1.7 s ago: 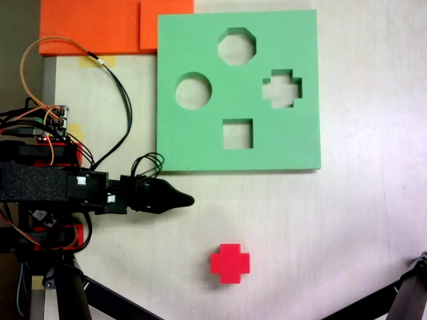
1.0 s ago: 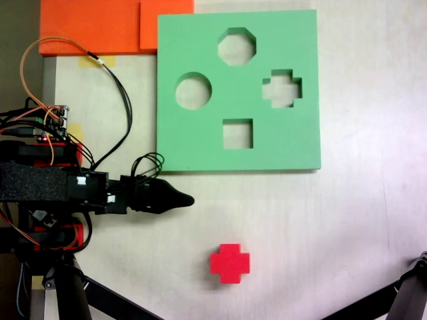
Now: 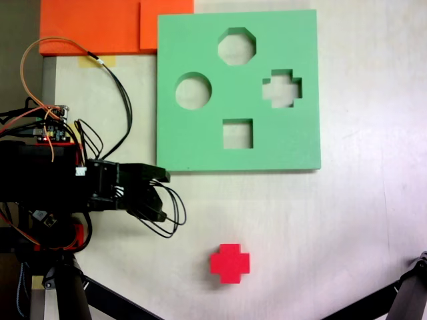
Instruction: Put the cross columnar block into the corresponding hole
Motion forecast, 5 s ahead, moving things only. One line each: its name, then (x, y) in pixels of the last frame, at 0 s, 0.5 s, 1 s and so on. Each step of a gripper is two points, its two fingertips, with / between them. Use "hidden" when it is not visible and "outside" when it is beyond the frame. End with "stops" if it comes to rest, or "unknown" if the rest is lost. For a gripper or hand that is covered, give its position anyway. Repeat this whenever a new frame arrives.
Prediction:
red cross-shaped block: (230, 263) (230, 263) (230, 263) (230, 263) (230, 263) (230, 263) (230, 258) (229, 251) (229, 227) (235, 138) (260, 93)
gripper: (181, 208)/(157, 185) (208, 238)/(161, 190) (245, 264)/(193, 207) (260, 273)/(210, 218) (263, 281)/(214, 226) (256, 281)/(214, 231) (245, 269)/(214, 232) (240, 270)/(211, 232) (250, 240)/(216, 206) (248, 136)/(205, 117) (287, 96)/(245, 81)

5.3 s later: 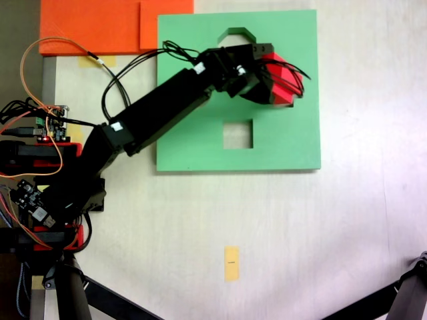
red cross-shaped block: (278, 79) (277, 79) (275, 79) (277, 81) (280, 81) (287, 81) (285, 81) (281, 82) stops
gripper: (302, 80)/(260, 67) (301, 78)/(259, 66) (298, 79)/(256, 67) (297, 83)/(256, 71) (301, 89)/(260, 76) (313, 95)/(273, 80) (305, 89)/(263, 75) (299, 89)/(258, 76) (300, 90)/(258, 77) (306, 98)/(266, 83) (307, 100)/(267, 85)

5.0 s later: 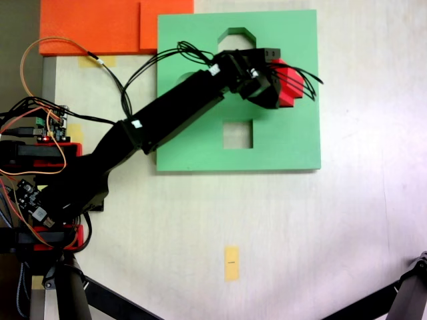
red cross-shaped block: (282, 83) (286, 82) (275, 84) (262, 85) (268, 82) (273, 81) (277, 81) (284, 81) (287, 79) (286, 80) (283, 83)
gripper: (307, 100)/(267, 85) (310, 100)/(270, 85) (293, 88)/(251, 74) (289, 90)/(247, 77) (301, 86)/(259, 73) (310, 81)/(268, 69) (315, 82)/(273, 71) (324, 77)/(282, 67) (329, 74)/(287, 65) (326, 66)/(283, 60) (317, 75)/(273, 68)

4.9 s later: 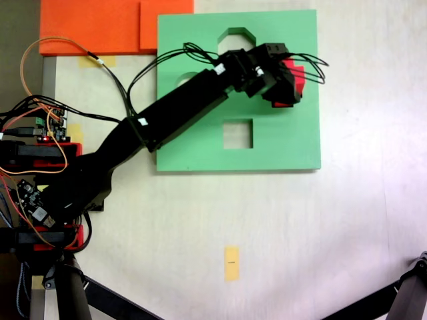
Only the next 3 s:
gripper: (317, 73)/(275, 66) (317, 82)/(246, 70) (238, 146)/(196, 131) (238, 206)/(207, 194) (200, 191)/(177, 191) (192, 192)/(167, 192) (193, 192)/(167, 192)

